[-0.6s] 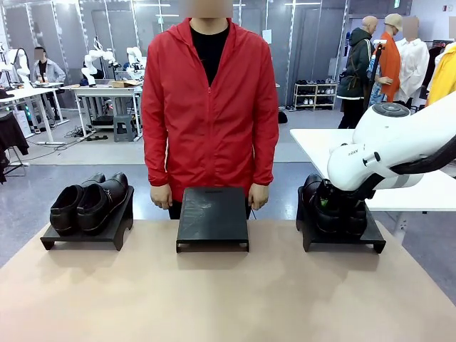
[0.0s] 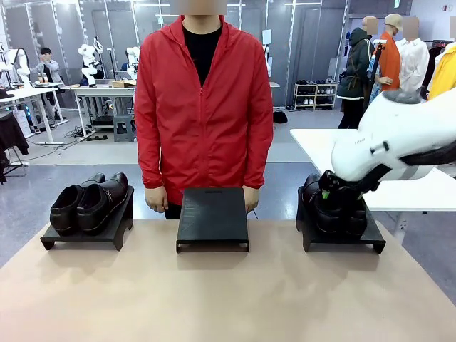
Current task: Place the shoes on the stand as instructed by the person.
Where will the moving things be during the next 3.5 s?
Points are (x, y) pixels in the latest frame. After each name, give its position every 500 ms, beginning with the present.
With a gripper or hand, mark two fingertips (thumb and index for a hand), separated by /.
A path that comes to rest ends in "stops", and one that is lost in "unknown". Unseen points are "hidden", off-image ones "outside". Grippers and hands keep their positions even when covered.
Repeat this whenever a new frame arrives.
hand on the left: (167, 209)/(161, 212) (170, 208)/(165, 212) (174, 207)/(169, 211) (177, 207)/(172, 210) (179, 207)/(174, 210) (184, 204)/(179, 208) (191, 200)/(185, 204) (196, 199)/(190, 204)
hand on the right: (242, 209)/(247, 212) (246, 208)/(251, 212) (249, 207)/(254, 211) (252, 207)/(257, 210) (256, 207)/(260, 210) (261, 209)/(265, 212) (269, 211)/(273, 215) (276, 211)/(280, 215)
robot's right gripper: (355, 198)/(325, 196) (375, 187)/(346, 177) (442, 227)/(438, 205) (455, 263)/outside stops

